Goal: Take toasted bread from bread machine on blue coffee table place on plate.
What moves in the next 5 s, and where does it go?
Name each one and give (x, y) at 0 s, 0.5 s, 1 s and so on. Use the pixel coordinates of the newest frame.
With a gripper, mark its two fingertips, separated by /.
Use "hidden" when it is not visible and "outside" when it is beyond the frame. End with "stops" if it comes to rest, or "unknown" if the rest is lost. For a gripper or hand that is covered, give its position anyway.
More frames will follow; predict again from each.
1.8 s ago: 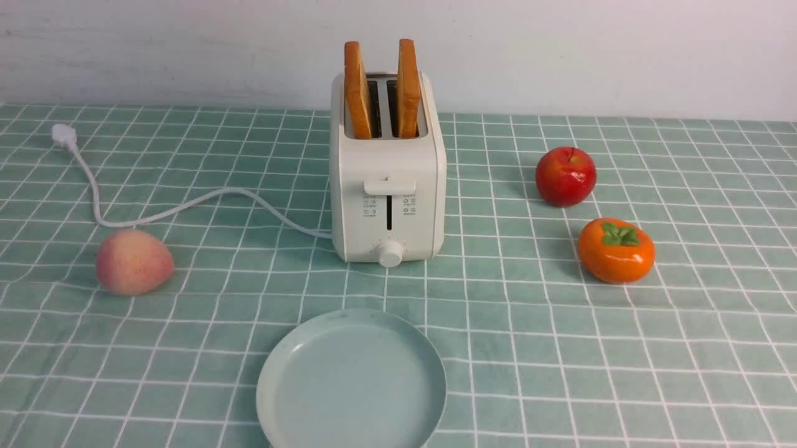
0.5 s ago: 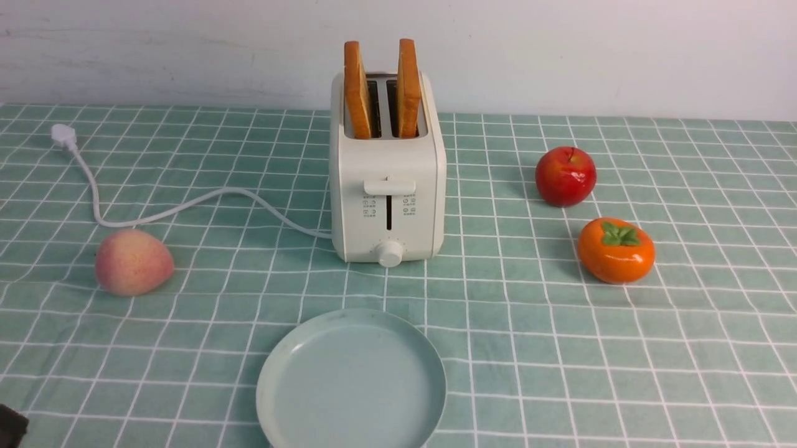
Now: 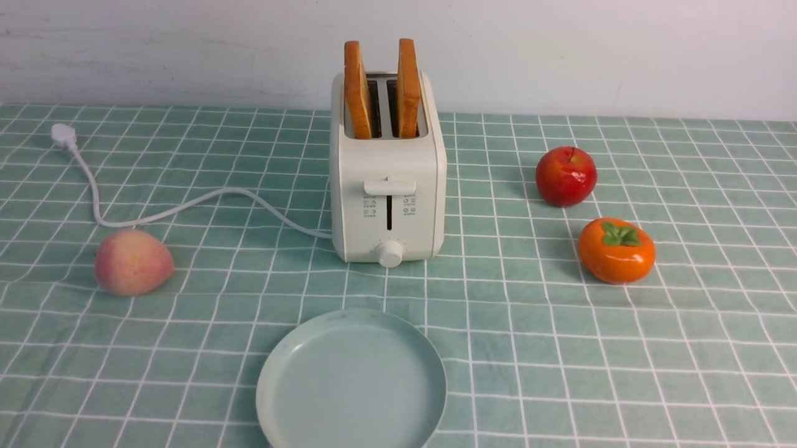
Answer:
toasted bread slice: (357, 95) (357, 95) (357, 95) (357, 95) (356, 90) (354, 170) (354, 309) (372, 360) (326, 381) stops
robot's left gripper: outside outside (225, 204)/(225, 204) (334, 64)/(351, 62) (350, 92)/(372, 87) outside (338, 267)/(349, 265) (358, 336)/(371, 332) (264, 365)/(316, 365) (224, 305)/(236, 306) (156, 321)/(156, 321)
robot's right gripper: outside outside outside outside outside outside outside outside outside (747, 141)/(766, 150) (539, 40)/(576, 52)

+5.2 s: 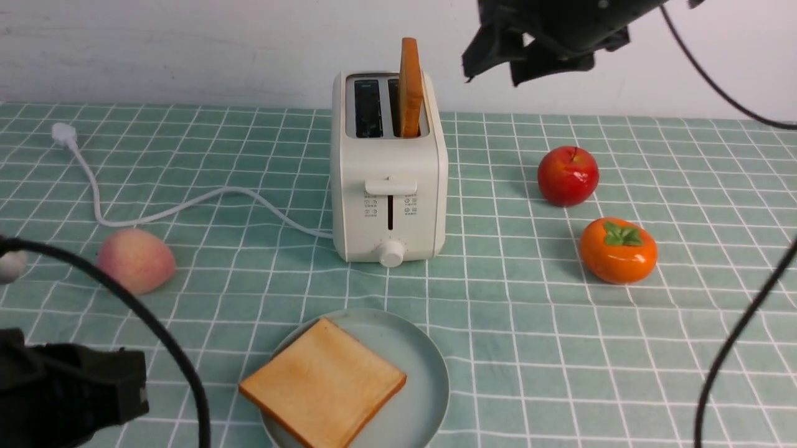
toasted bread slice: (408, 92) (408, 92) (445, 63) (472, 70) (417, 198) (363, 327) (372, 355) (382, 356) stops
robot's left gripper: (135, 362)/(135, 362) (87, 404)/(87, 404) (79, 404)/(79, 404) (74, 414)/(74, 414) (78, 412)/(78, 412) (82, 410)/(82, 410) (83, 410)/(83, 410) (83, 409)/(83, 409) (97, 372)/(97, 372) (99, 368)/(99, 368) (101, 364)/(101, 364)
robot's right gripper: (467, 68)/(510, 73) (405, 77)/(447, 84) (418, 76)/(424, 77) outside (389, 252)/(394, 256) (373, 305)/(383, 309) (401, 275)/(432, 275) (582, 145)/(582, 145) outside outside outside

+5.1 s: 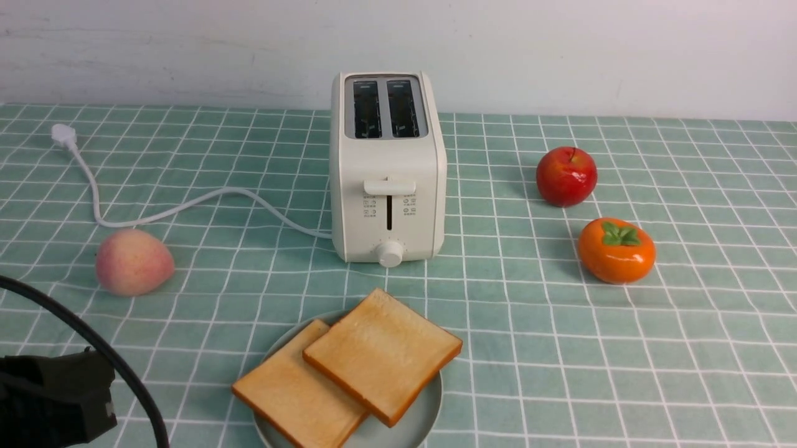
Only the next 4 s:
robot's left gripper: (101, 364)/(101, 364) outside outside outside stops

